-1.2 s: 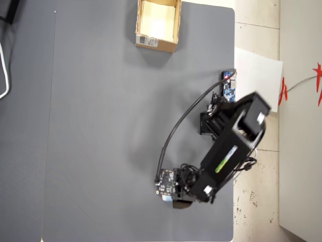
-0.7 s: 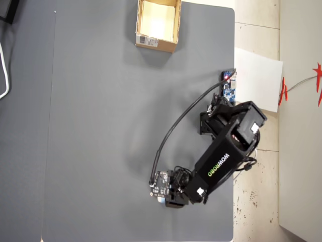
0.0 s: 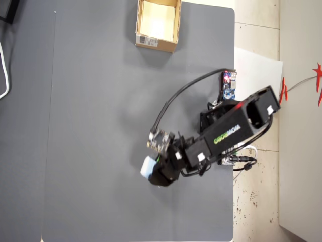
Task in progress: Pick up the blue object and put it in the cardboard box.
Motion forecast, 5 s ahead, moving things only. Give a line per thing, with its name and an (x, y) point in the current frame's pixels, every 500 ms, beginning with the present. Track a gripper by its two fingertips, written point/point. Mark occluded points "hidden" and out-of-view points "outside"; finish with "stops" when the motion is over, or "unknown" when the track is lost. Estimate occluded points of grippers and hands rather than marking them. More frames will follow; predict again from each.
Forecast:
light blue sponge: (155, 171) (149, 154) (144, 101) (149, 34) (155, 20) (154, 19) stops
black robot gripper: (150, 179)/(156, 168) (144, 157)/(150, 152) (142, 94)/(146, 101) (151, 23)/(151, 38) (159, 8)/(157, 25) (158, 4)/(157, 24) (152, 7)/(153, 28) (135, 50)/(140, 63) (139, 109)/(144, 111) (151, 124)/(154, 125) (154, 124)/(157, 125)

